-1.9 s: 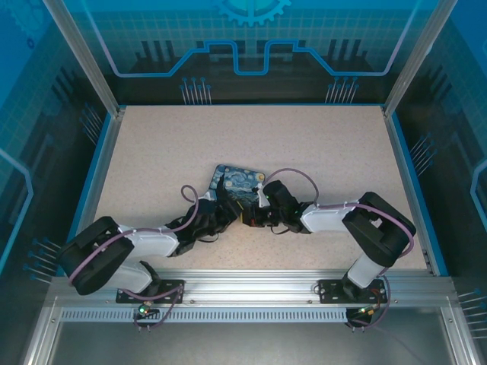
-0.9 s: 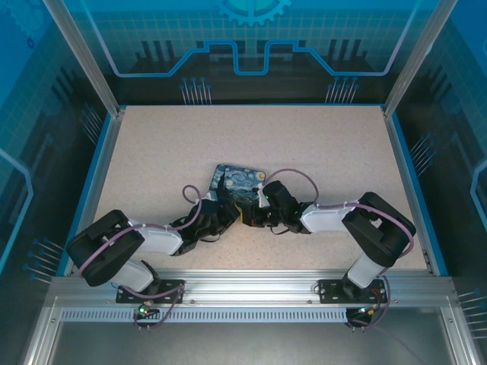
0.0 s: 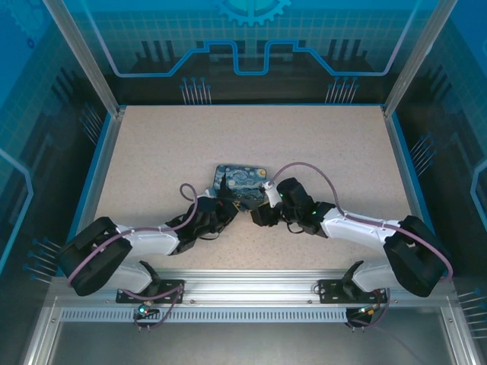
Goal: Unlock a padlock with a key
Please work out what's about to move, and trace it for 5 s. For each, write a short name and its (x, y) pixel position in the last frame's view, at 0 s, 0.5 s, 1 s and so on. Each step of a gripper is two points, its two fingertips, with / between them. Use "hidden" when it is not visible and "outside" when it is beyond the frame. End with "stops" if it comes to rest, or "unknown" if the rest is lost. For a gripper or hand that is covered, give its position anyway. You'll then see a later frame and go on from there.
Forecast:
small metal key: (247, 211) (247, 211) (247, 211) hidden hidden hidden (239, 213) stops
robot's left gripper: (235, 206)/(235, 206) (219, 204)/(226, 197) (217, 208)/(226, 199) (224, 206)/(233, 197) (221, 202)/(231, 194) (216, 205)/(226, 196) (214, 207)/(224, 198) (215, 207)/(225, 199) (223, 212)/(232, 206) (222, 209)/(231, 203) (217, 208)/(226, 202)
robot's right gripper: (252, 210)/(260, 206) (247, 222)/(257, 217) (245, 218)/(257, 212) (247, 206)/(258, 202) (246, 208)/(256, 205) (243, 209)/(253, 205) (242, 209)/(247, 207) (243, 208)/(243, 208) (242, 209)/(245, 208) (239, 209)/(246, 207) (236, 206)/(242, 205)

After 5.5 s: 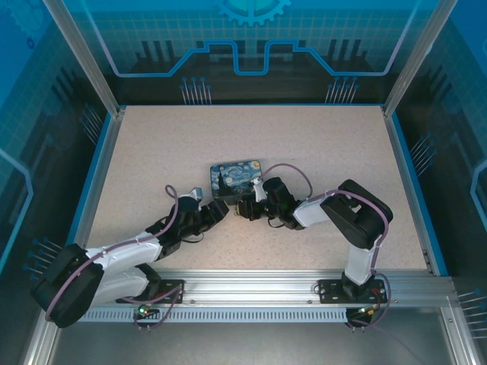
small metal key: (236, 213) (236, 214) (236, 215) (237, 217) (239, 219) (241, 218) (243, 216) (248, 215) stops
robot's left gripper: (216, 211)/(226, 204) (218, 213)/(227, 206) (220, 212)/(229, 206) (224, 209)/(232, 204) (232, 211)/(240, 207) (238, 209)/(245, 205) (241, 206)/(244, 204) (243, 206)/(246, 205) (243, 207)/(247, 204) (234, 206)/(240, 202) (233, 210)/(239, 205)
robot's right gripper: (238, 206)/(240, 205) (238, 206)/(242, 205) (239, 205)/(240, 205) (242, 209)/(243, 209) (243, 211)/(244, 210) (246, 209)/(246, 209) stops

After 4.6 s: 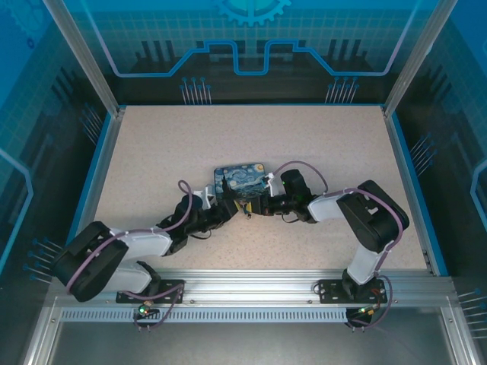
robot's left gripper: (232, 208)/(238, 204) (233, 211)/(239, 205) (234, 212)/(241, 207) (238, 212)/(243, 207) (240, 209)/(244, 204) (241, 207)/(244, 203) (241, 205)/(242, 203) (243, 200)/(243, 200) (234, 194)/(237, 191) (209, 197)/(216, 191) (208, 201)/(217, 195)

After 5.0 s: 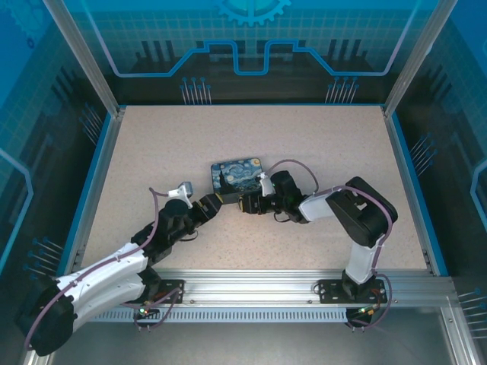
robot's left gripper: (208, 201)/(217, 195) (208, 203)/(218, 196) (215, 207)/(226, 199) (220, 208)/(229, 205) (225, 207)/(234, 204) (230, 207)/(239, 205) (232, 205)/(241, 203) (232, 204)/(242, 201) (235, 203)/(243, 200) stops
robot's right gripper: (241, 203)/(247, 202) (241, 201)/(243, 201) (242, 200)/(242, 200) (241, 203)/(241, 203) (240, 203)/(240, 203) (240, 203)/(240, 203) (240, 201)/(241, 201) (240, 200)/(241, 201) (241, 200)/(241, 200) (240, 199)/(241, 199) (238, 196)/(239, 196)

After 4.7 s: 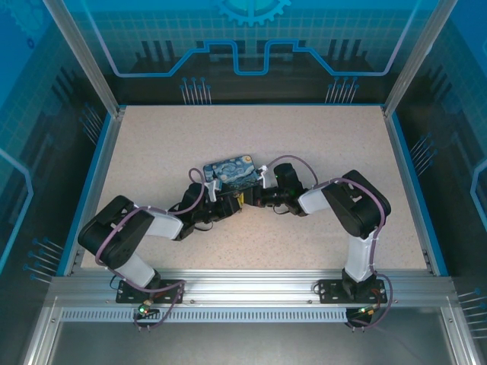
small metal key: (240, 211) (240, 210) (239, 210) (237, 209) (236, 208) (235, 208) (234, 208) hidden hidden (228, 208) (227, 208)
robot's left gripper: (235, 203)/(241, 201) (236, 204)/(241, 202) (232, 204)/(239, 201) (229, 198)/(237, 194) (225, 193)/(234, 188) (201, 186)/(214, 178) (195, 193)/(209, 183) (200, 192)/(214, 182) (203, 192)/(216, 182) (203, 191)/(216, 181) (202, 193)/(215, 187)
robot's right gripper: (239, 198)/(240, 198) (238, 196)/(239, 197) (238, 197)/(239, 198) (239, 204)/(240, 204) (239, 206)/(243, 207) (237, 207)/(243, 206) (232, 204)/(241, 202) (229, 203)/(238, 200) (229, 204)/(236, 202) (230, 206)/(234, 205) (232, 208)/(234, 207)

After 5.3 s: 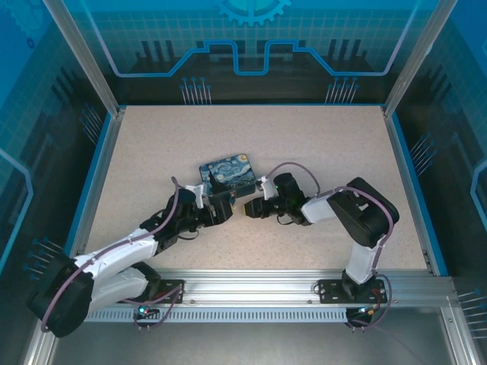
small blue padlock: (231, 200) (232, 199) (231, 195) (231, 193) (231, 191) (231, 191) (231, 190) hidden hidden hidden hidden
robot's left gripper: (214, 209)/(230, 206) (217, 204)/(236, 207) (220, 195)/(239, 199) (225, 194)/(240, 196) (229, 191)/(237, 191) (230, 193)/(237, 193) (233, 191)/(236, 191) (232, 189)/(234, 189) stops
robot's right gripper: (242, 207)/(248, 206) (250, 193)/(262, 191) (249, 188)/(261, 186) (251, 187)/(263, 185) (254, 196)/(267, 194) (255, 198)/(268, 196) (256, 201)/(269, 199) (247, 213)/(261, 201) (243, 212)/(256, 197) (237, 202)/(246, 188) (237, 195)/(241, 189)

